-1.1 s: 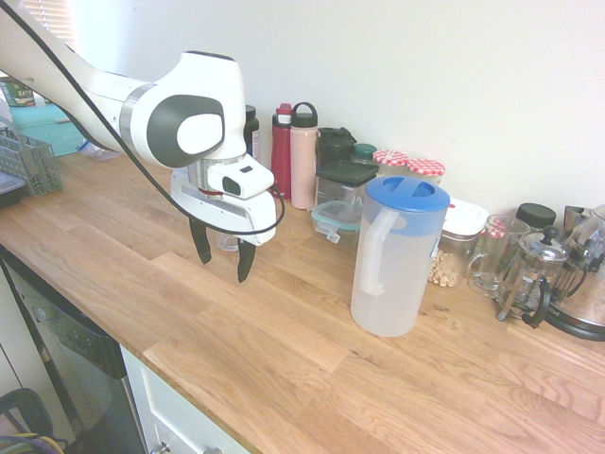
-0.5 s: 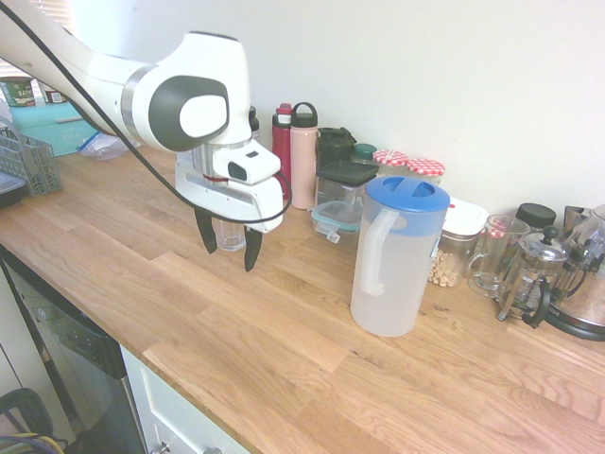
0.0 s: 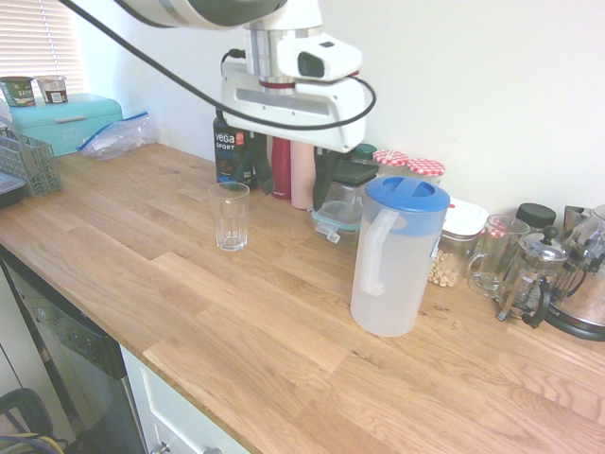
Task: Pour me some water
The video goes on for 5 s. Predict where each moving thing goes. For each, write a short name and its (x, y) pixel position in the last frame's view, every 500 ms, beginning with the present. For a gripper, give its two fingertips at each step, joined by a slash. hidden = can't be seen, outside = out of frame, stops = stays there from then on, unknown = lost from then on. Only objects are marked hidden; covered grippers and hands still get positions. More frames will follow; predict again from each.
translucent pitcher with blue lid: (397, 255) (397, 255) (397, 255) (397, 255) (397, 255) (397, 255) (357, 230) (307, 199) (257, 169) (235, 183) (238, 202)
gripper: (308, 207)/(265, 192) (375, 216)/(322, 197) (401, 240)/(350, 220) (412, 247)/(361, 228) (397, 245)/(367, 234) (387, 242)/(378, 238) (393, 220)/(387, 218) (335, 139)/(328, 138) (272, 126)/(265, 126) (246, 141)/(240, 142) (253, 155)/(247, 157)

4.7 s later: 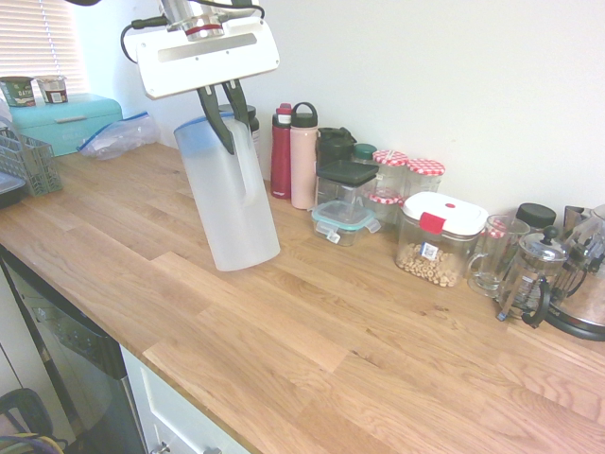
translucent pitcher with blue lid: (229, 192) (247, 212) (258, 216) (263, 214) (276, 195) (296, 178) (343, 203) (375, 227) (388, 242) (395, 252) (392, 254)
gripper: (244, 144)/(239, 146) (255, 160)/(250, 162) (263, 163)/(258, 165) (265, 160)/(260, 163) (269, 156)/(265, 159) (302, 133)/(296, 135) (354, 174)/(347, 175) (374, 211)/(367, 210) (380, 234)/(374, 232) (382, 237)/(376, 235) (379, 240)/(373, 238)

